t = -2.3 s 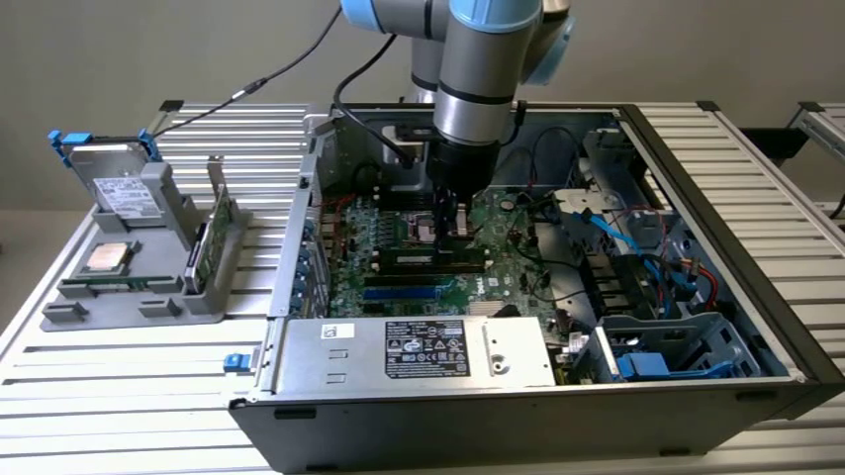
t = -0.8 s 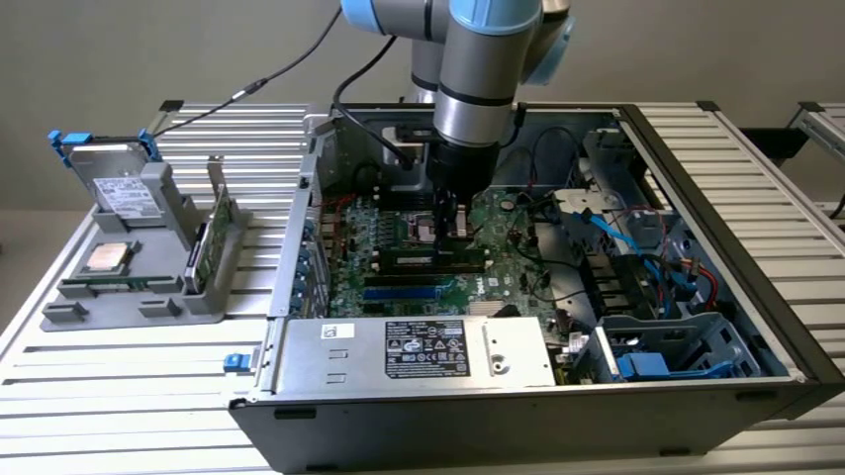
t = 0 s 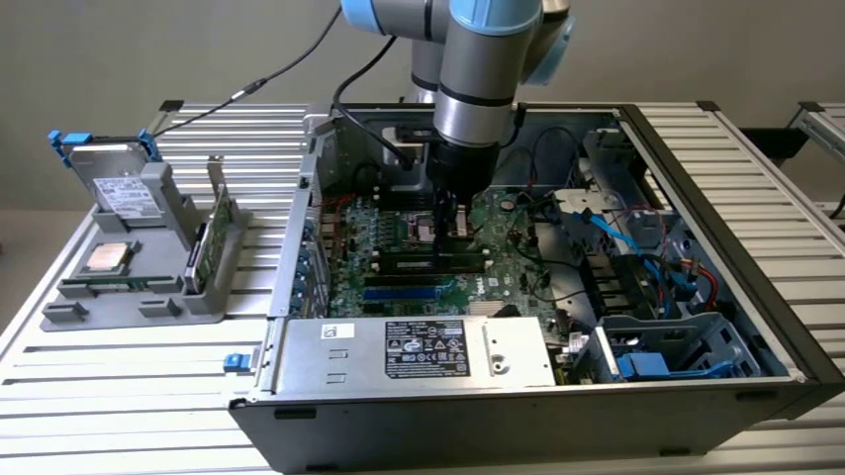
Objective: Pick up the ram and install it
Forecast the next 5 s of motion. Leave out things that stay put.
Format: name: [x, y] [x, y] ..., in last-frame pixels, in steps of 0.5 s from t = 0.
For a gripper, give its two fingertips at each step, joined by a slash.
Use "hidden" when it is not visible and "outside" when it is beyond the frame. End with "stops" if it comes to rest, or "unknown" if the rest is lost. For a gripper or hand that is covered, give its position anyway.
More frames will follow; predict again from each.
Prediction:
gripper: [439, 257]/[440, 262] [437, 249]/[442, 269] [439, 244]/[444, 265] [438, 238]/[443, 259] [438, 237]/[443, 258] [439, 242]/[442, 255] [440, 247]/[440, 250] stops

